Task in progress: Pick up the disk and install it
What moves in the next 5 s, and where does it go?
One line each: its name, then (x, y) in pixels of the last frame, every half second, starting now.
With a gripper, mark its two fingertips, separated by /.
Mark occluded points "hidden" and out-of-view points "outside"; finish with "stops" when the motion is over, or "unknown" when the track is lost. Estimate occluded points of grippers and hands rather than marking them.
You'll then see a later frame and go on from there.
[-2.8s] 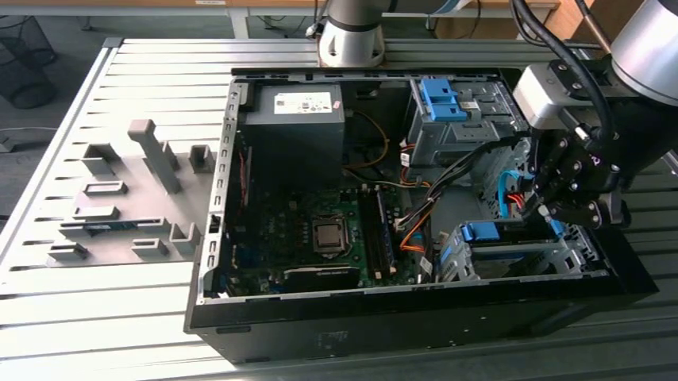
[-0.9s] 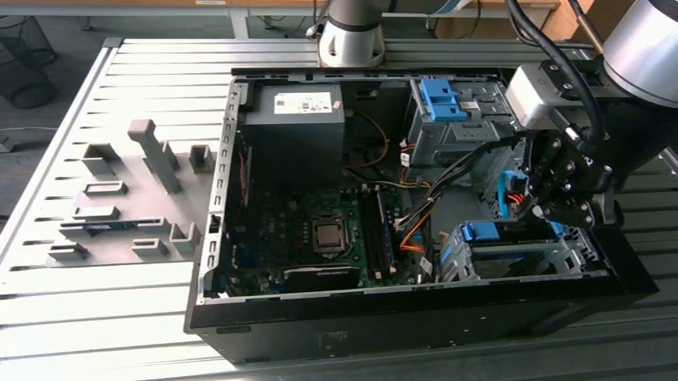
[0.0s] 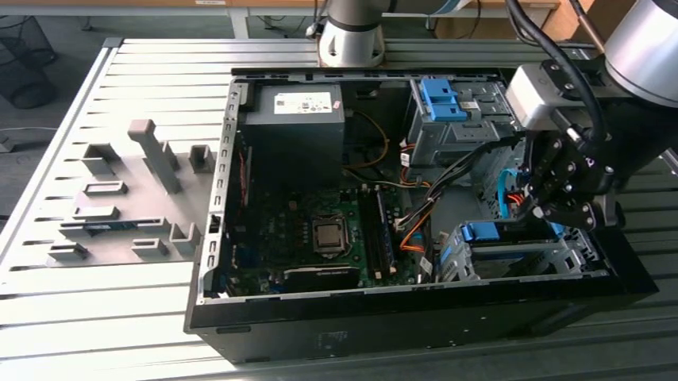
black robot gripper: (511, 216)/(517, 222) (520, 205)/(526, 212) (525, 197)/(532, 203) (525, 192)/(531, 199) (523, 188)/(529, 194) (520, 184)/(526, 190) (517, 180)/(524, 186) (514, 175)/(521, 182) stops

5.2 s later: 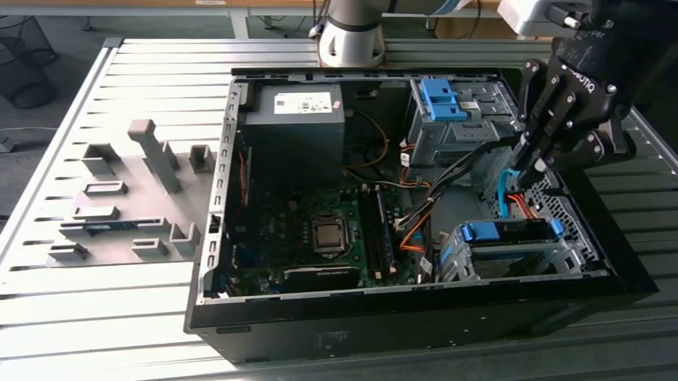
black robot gripper: (513, 176)/(519, 182) (511, 179)/(518, 186) (511, 183)/(517, 189) (511, 185)/(517, 192) (508, 186)/(515, 192) (506, 186)/(513, 192) (505, 190)/(512, 197) (505, 198)/(511, 205) (504, 205)/(510, 211) (503, 208)/(509, 214) (502, 213)/(508, 219)

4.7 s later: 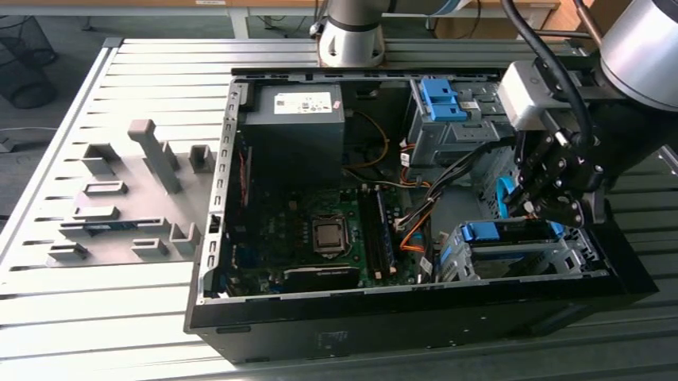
black robot gripper: (502, 210)/(508, 216) (502, 216)/(508, 222) (502, 220)/(508, 226) stops

